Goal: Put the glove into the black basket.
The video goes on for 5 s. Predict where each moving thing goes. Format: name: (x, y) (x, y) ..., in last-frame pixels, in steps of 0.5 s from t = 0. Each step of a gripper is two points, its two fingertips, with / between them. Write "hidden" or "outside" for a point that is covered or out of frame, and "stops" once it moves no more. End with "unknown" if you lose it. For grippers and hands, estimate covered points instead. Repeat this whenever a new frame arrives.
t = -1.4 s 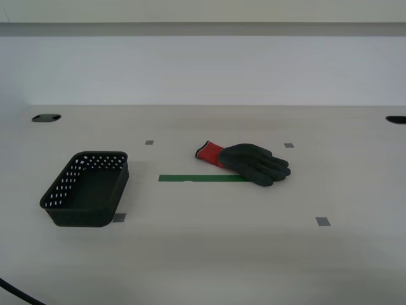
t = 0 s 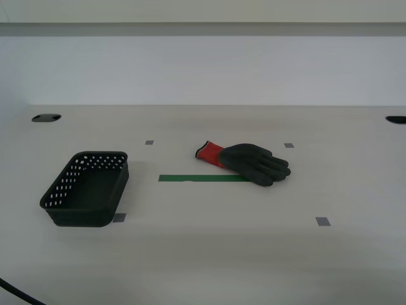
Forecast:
dark work glove with red cuff: (247, 163) (247, 163) (247, 163) (247, 163) (247, 163) (247, 163) (247, 163) (247, 163) (247, 163) (252, 159) (227, 131)
robot's left gripper: outside outside outside (218, 1)/(218, 1) (255, 66)/(255, 66) (255, 140)/(256, 140) (250, 151)/(256, 153) (236, 156)/(253, 165) (240, 163)/(256, 171) (248, 167)/(248, 167) (254, 121)/(254, 121)

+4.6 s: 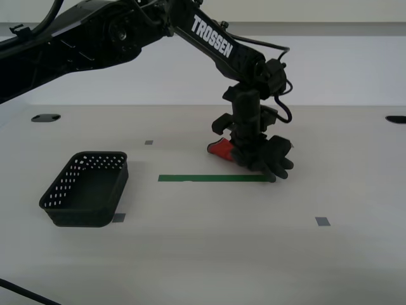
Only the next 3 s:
dark work glove with red cuff: (252, 158) (221, 124) (190, 90) (139, 115) (88, 140) (90, 162) (85, 168)
robot's left gripper: (252, 158)/(252, 158) (250, 117)/(251, 117) (176, 89)/(176, 89) (75, 111)/(75, 111) (75, 142)/(75, 142) (79, 160)/(87, 161) (85, 146)/(110, 143)

